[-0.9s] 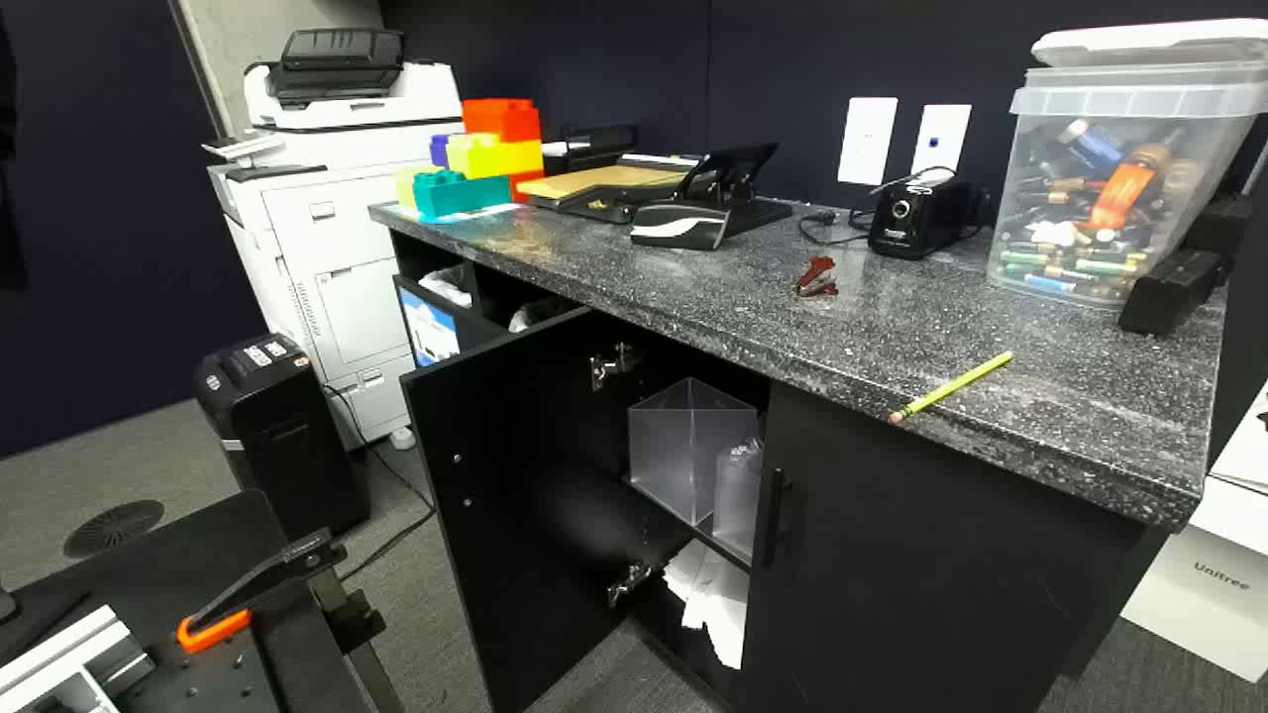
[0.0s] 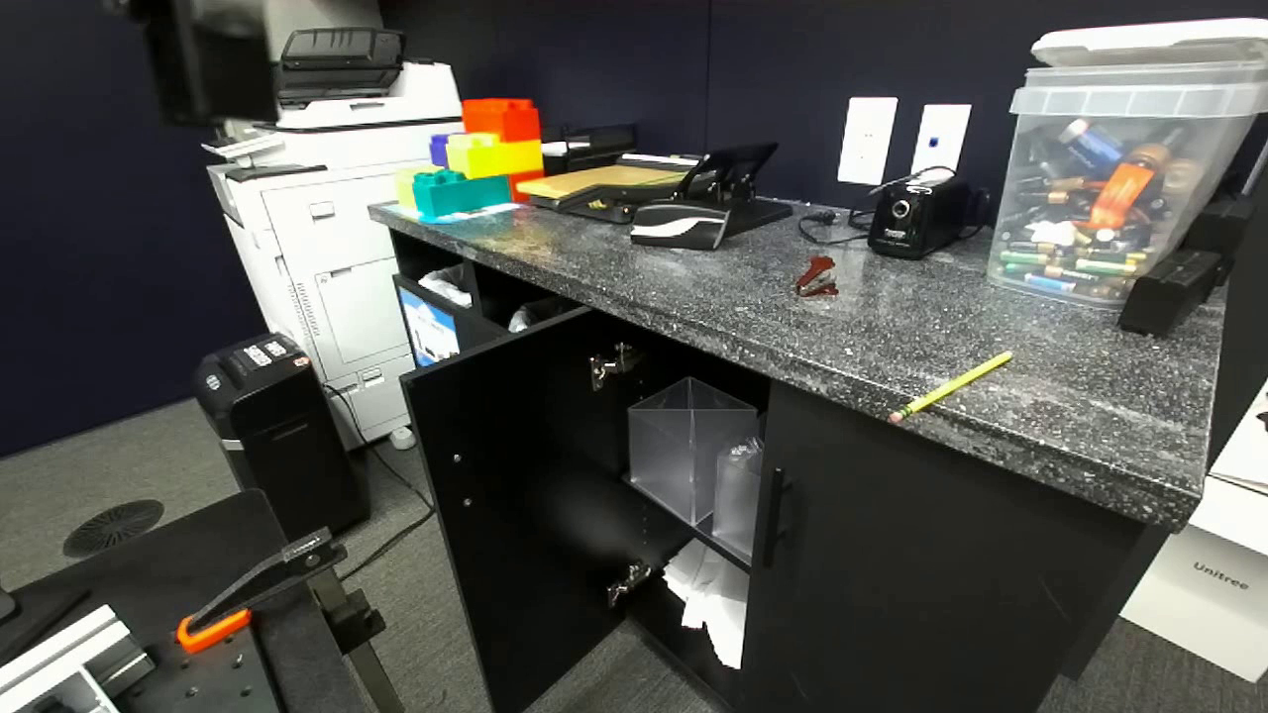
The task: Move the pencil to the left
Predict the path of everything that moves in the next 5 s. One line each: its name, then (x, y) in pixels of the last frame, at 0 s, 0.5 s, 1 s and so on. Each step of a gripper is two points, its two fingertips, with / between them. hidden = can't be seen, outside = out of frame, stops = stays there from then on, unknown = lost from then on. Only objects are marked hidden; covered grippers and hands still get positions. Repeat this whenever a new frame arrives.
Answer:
yellow pencil: (951, 388) (951, 388) (951, 388) (951, 388) (951, 388) (951, 388) (951, 388) (951, 388) (951, 386) (967, 391) (943, 341)
gripper: (246, 117)/(198, 126) (642, 3)/(533, 25) (837, 88)/(720, 92) (941, 212)/(825, 197) (972, 321)/(865, 291) (970, 384)/(881, 344) (962, 396)/(892, 350) (959, 415)/(896, 366) (936, 413)/(898, 381) (932, 411)/(923, 404) (913, 373)/(904, 366)

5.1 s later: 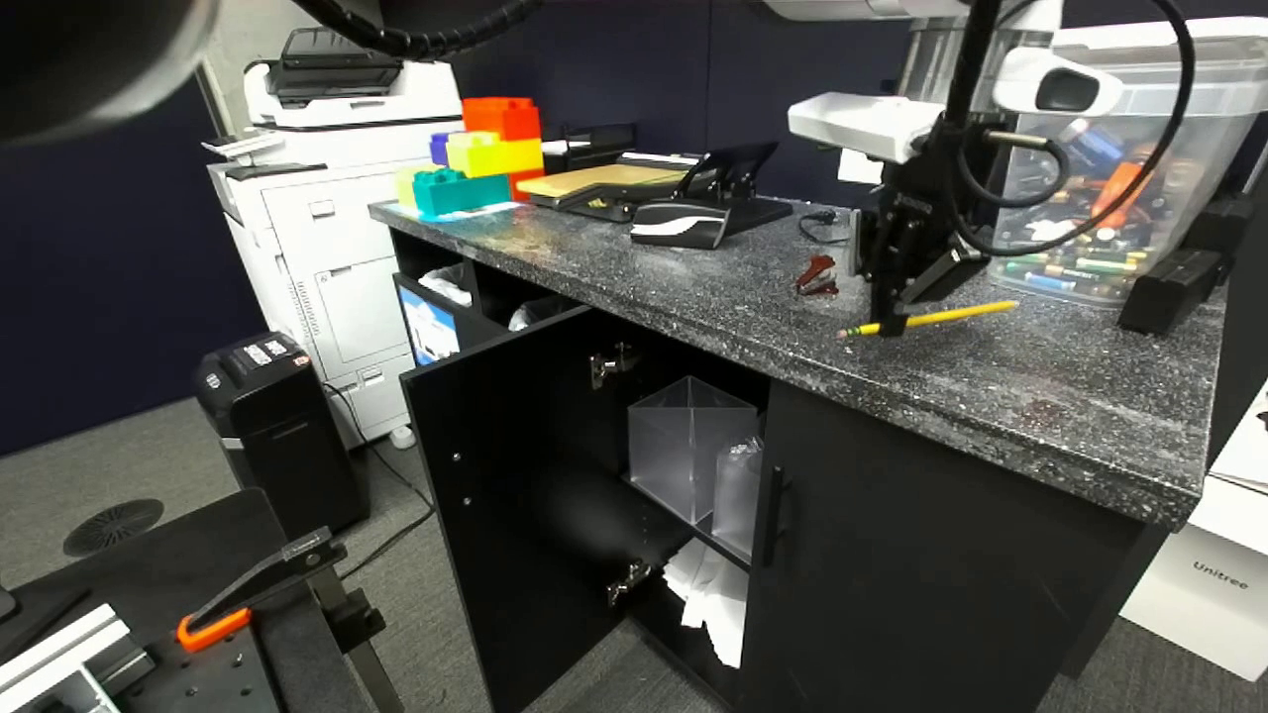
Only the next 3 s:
yellow pencil: (929, 319) (786, 202) (698, 216) (657, 247) (660, 280) (661, 298) (660, 299)
gripper: (891, 338)/(882, 332) (768, 216)/(760, 213) (662, 223)/(655, 220) (639, 260)/(632, 258) (643, 294)/(637, 292) (646, 317)/(632, 312) (652, 305)/(615, 287)

